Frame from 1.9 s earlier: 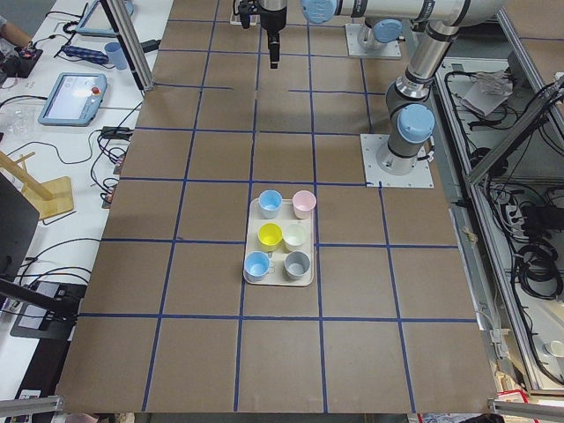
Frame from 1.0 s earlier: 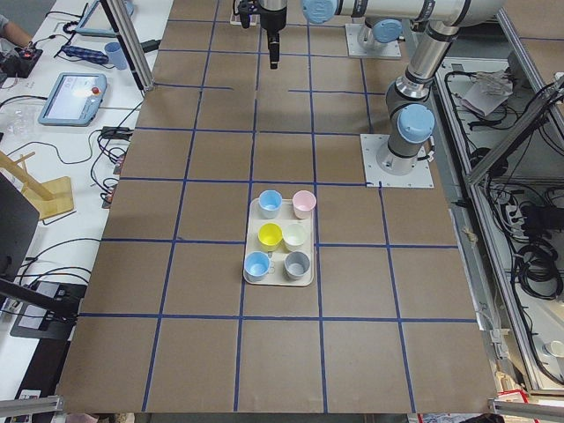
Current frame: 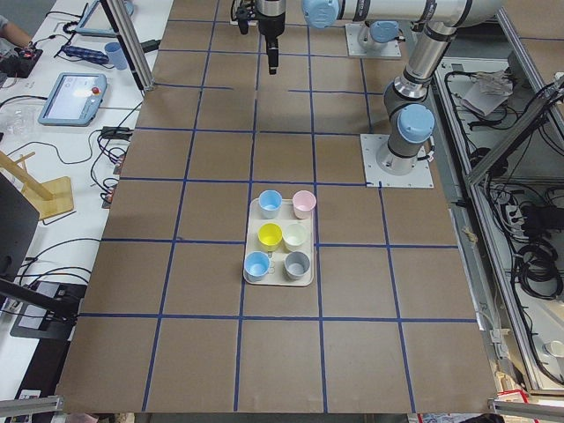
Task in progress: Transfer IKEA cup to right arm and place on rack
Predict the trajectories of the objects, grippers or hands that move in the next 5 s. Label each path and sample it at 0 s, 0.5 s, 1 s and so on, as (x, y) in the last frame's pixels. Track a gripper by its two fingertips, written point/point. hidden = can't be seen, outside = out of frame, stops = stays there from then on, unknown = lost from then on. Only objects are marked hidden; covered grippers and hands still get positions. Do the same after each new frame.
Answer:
robot's left gripper: (273, 75)/(270, 56) (265, 87)/(265, 67) (263, 124)/(264, 103) (259, 170)/(261, 147) (260, 200)/(263, 178) (264, 216)/(265, 194) (266, 216)/(267, 199) (267, 215)/(267, 204) (267, 210)/(267, 209) (265, 190)/(265, 189) (270, 136)/(270, 135)
robot's right gripper: outside outside outside outside outside/(269, 5) stops

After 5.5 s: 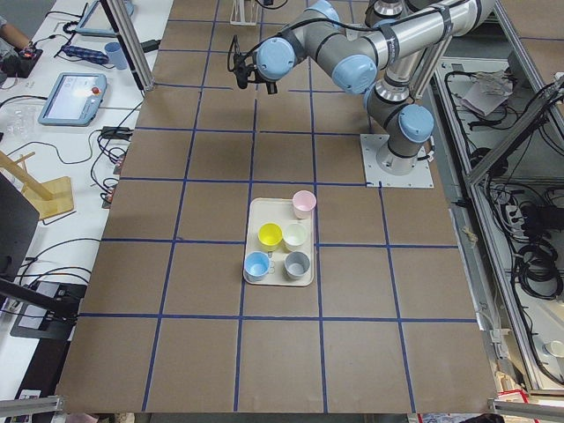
robot's left gripper: (268, 75)/(268, 74) (271, 28)/(271, 27) (274, 12)/(274, 11) (273, 8)/(273, 7) (273, 8)/(273, 7) (273, 6)/(273, 5) (273, 4)/(273, 3) stops
robot's right gripper: outside/(268, 6) outside/(269, 6) outside/(268, 5) outside/(269, 4) outside/(271, 1) outside/(271, 2) outside outside outside outside outside

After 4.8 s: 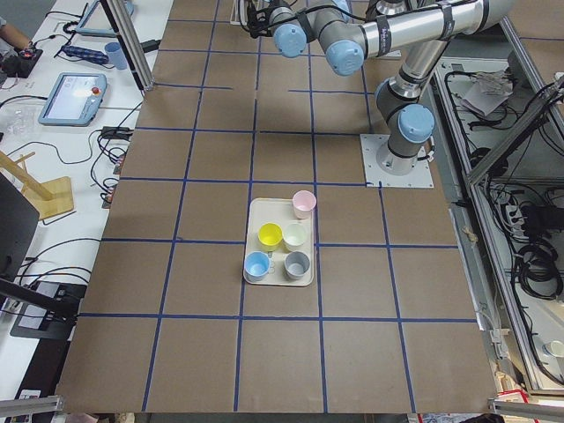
robot's left gripper: (272, 0)/outside (273, 0)/outside (275, 7)/outside (278, 16)/outside (282, 38)/(274, 9) (282, 74)/(275, 50) (255, 76)/(251, 56) (259, 74)/(256, 55) (261, 69)/(258, 51) stops

